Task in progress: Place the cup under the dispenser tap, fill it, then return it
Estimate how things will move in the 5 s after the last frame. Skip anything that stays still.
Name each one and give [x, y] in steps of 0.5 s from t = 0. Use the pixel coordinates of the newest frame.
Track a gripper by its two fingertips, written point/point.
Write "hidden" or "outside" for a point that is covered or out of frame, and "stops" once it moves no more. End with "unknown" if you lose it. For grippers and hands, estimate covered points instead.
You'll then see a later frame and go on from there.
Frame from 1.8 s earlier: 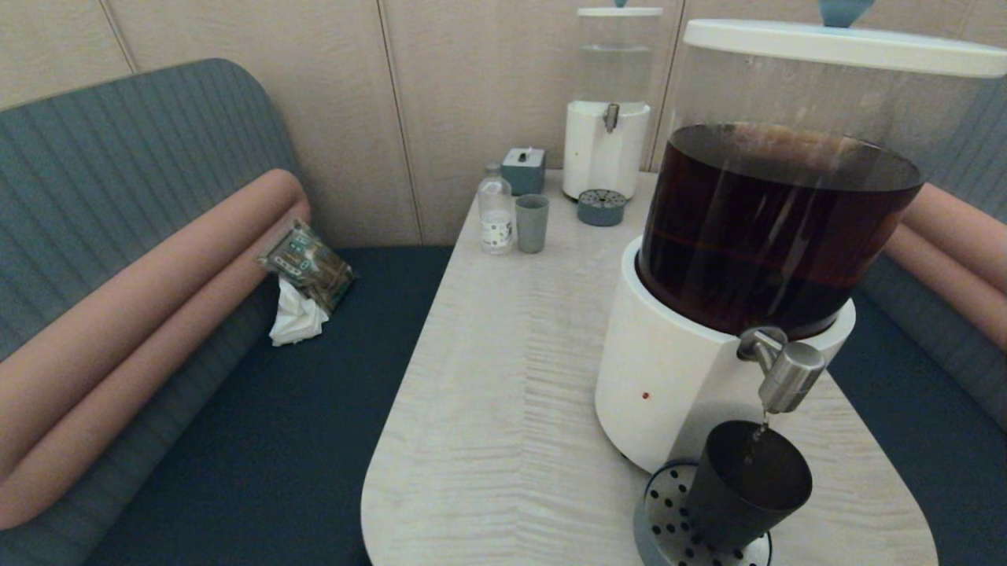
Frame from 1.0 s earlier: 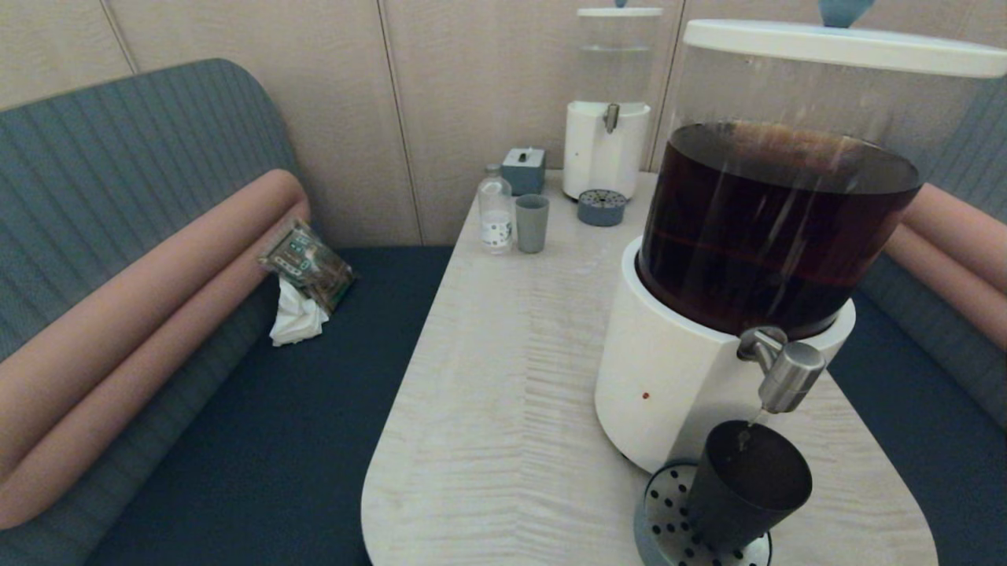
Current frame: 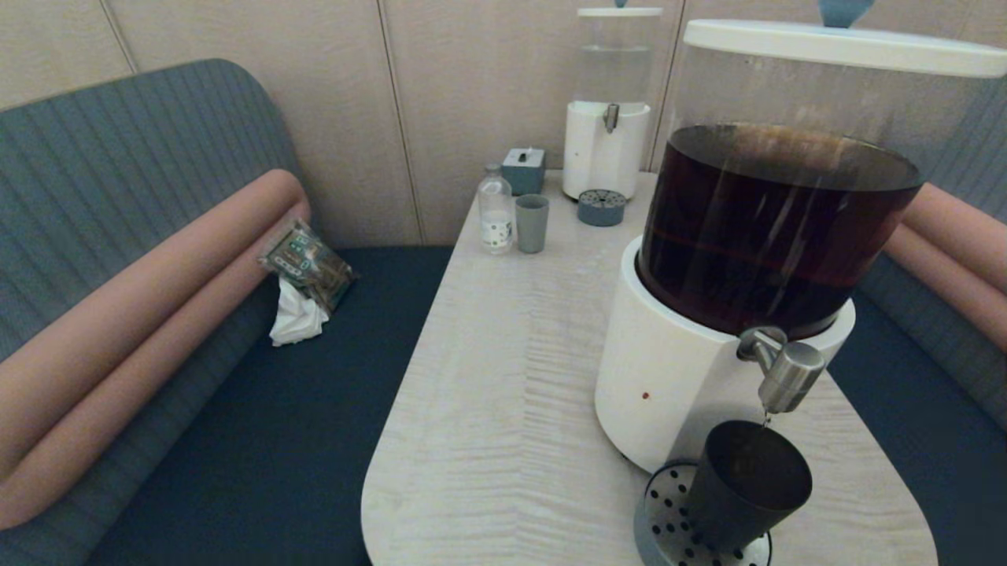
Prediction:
robot's left gripper: outside outside outside outside outside [87, 381]/[89, 383] [208, 344]/[209, 345] [355, 337]/[356, 338] [491, 301]/[493, 302] [631, 307]/[633, 309] [660, 341]/[662, 342]

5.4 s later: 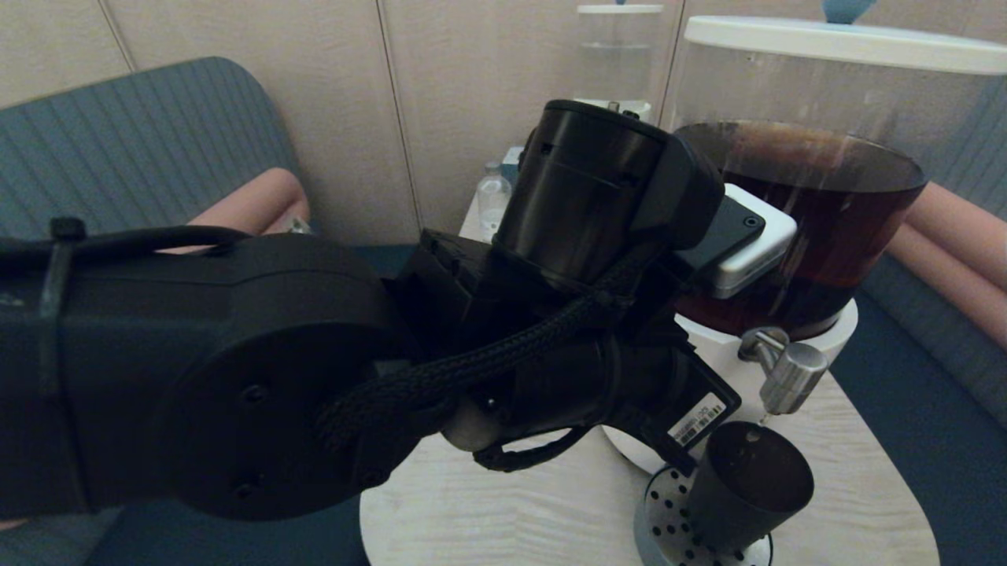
metal dispenser tap: [785, 369] [785, 369] [785, 369] [785, 369] [786, 369] [791, 370] [801, 372] [814, 374] stops
robot's left gripper: [690, 344]/[692, 346] [726, 356]/[728, 358] [736, 346]/[738, 348] [732, 336]/[734, 338] [740, 323]/[742, 325] [756, 313]/[758, 315] [771, 316]/[773, 318] [783, 317]/[785, 319] [783, 319]/[785, 321] [749, 317]/[751, 319] [732, 328]/[735, 330]

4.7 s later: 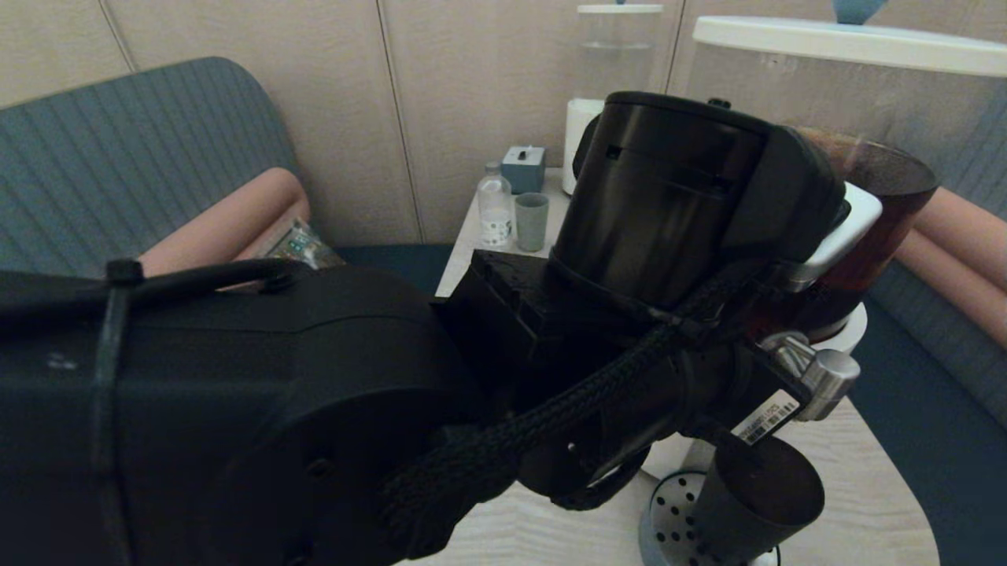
robot's left gripper: [734, 325]/[736, 327] [736, 336]/[738, 338] [748, 335]/[751, 337] [761, 328]/[763, 330] [776, 330]/[779, 332] [785, 325]/[787, 327] [788, 320]/[790, 322] [788, 319]/[790, 321] [785, 321]/[787, 322] [742, 339]/[744, 341] [601, 350]/[603, 352]

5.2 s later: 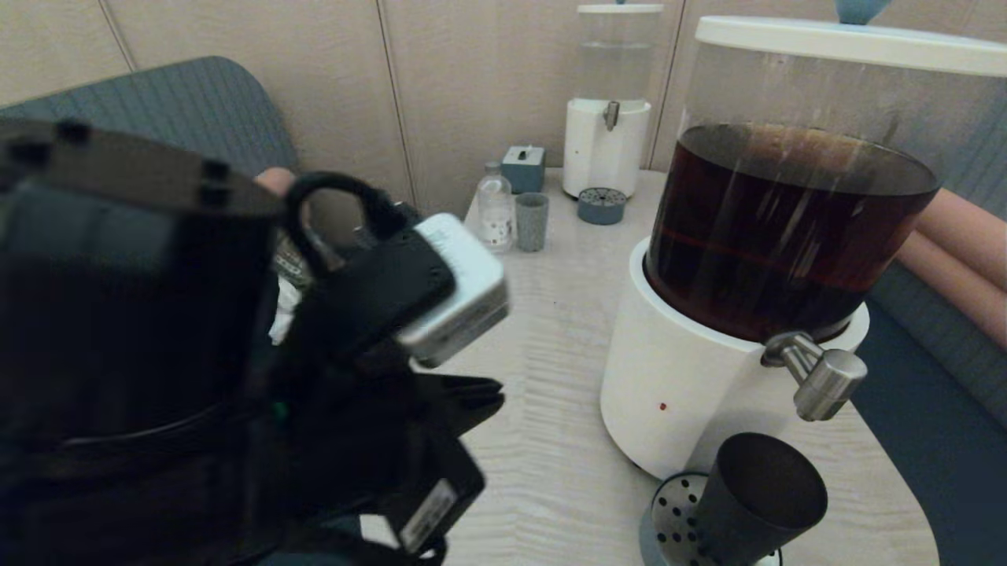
robot's left gripper: [503, 384]/[504, 386] [529, 448]/[531, 451] [662, 393]/[664, 395] [670, 459]/[671, 461] [658, 475]/[672, 492] [657, 475]/[716, 555] [677, 452]/[752, 554] [687, 443]/[767, 547] [697, 436]/[779, 538] [703, 435]/[785, 536] [711, 434]/[794, 535]

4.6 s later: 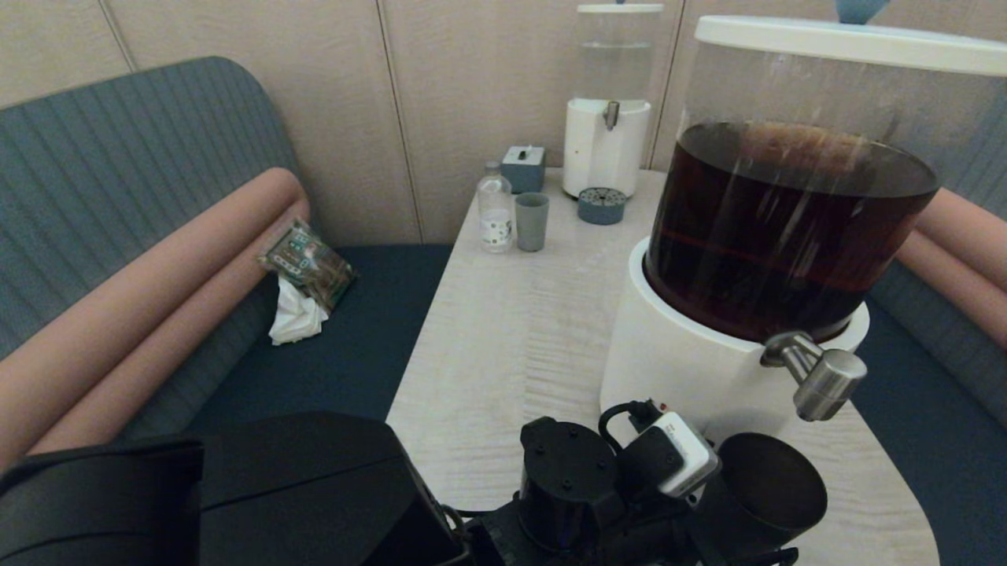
dark plastic cup: [760, 497] [761, 500] [762, 504] [745, 499] [689, 478] [617, 432] [530, 345] [491, 310] [491, 326] stops
robot's left gripper: [706, 438]/[787, 539] [711, 435]/[794, 535] [729, 460]/[778, 522] [732, 483]/[779, 546] [691, 482]/[740, 547] [595, 399]/[643, 436] [506, 322]/[547, 338] [477, 289]/[513, 297] [479, 318]/[510, 326] [481, 327]/[512, 335] [474, 330]/[519, 343]

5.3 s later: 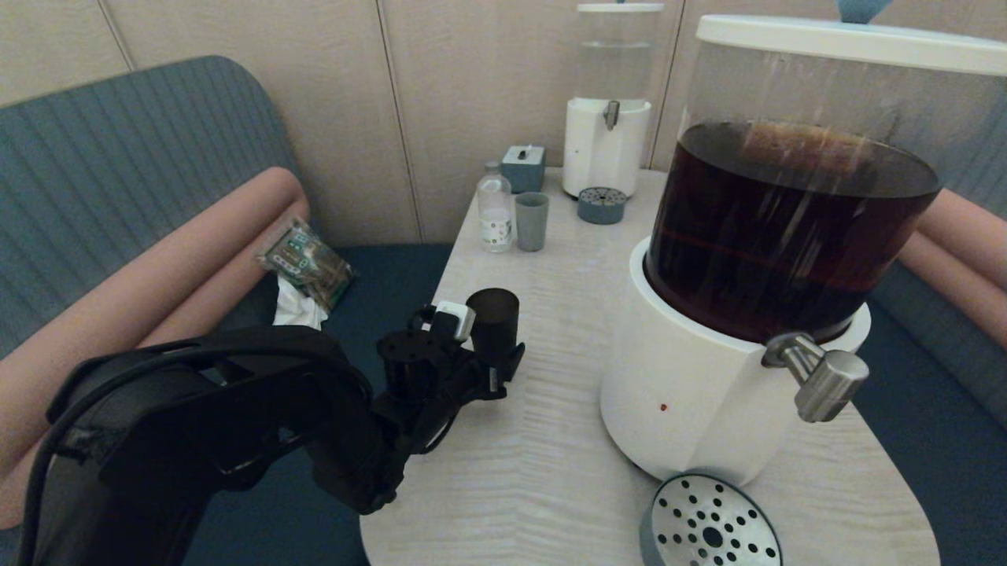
robot's left gripper: [470, 329]/[521, 343] [447, 343]/[507, 362] [408, 338]/[481, 365] [379, 306]/[416, 317] [268, 314]/[269, 315] [68, 322]/[70, 322] outside outside outside outside outside

